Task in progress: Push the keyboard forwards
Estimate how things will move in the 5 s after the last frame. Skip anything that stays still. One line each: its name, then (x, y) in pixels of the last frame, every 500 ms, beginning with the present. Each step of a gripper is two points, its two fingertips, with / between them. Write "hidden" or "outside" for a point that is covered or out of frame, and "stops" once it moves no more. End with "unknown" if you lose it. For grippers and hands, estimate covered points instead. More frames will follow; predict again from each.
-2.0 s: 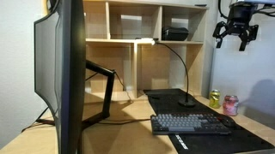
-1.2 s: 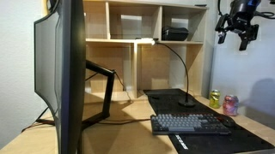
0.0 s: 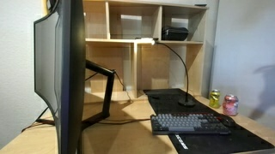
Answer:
gripper: outside (209, 22)/(192, 13) (208, 33)/(190, 25) (219, 31)/(199, 24) (216, 18)/(196, 10) (198, 47)/(178, 43) (183, 69)/(164, 67) (177, 76)/(159, 74) (161, 89)/(144, 86) (161, 92)/(145, 89) (158, 98)/(142, 96)

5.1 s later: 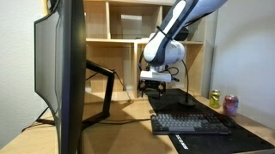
gripper: (157, 98)/(142, 96) (157, 98)/(143, 96) (158, 98)/(143, 97) (158, 99)/(143, 97) (158, 99)/(143, 97) (154, 112)/(139, 110) (137, 111)/(122, 106) (149, 108)/(137, 102) (152, 106)/(140, 100) (158, 102)/(146, 96) (156, 103)/(144, 99)

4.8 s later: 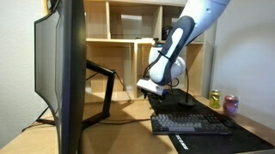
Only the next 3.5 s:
gripper: (158, 102)/(145, 97) (153, 108)/(140, 103) (157, 110)/(144, 106) (158, 110)/(144, 107) (157, 116)/(143, 113) (156, 119)/(142, 116) (159, 119)/(144, 118) (161, 119)/(146, 117)

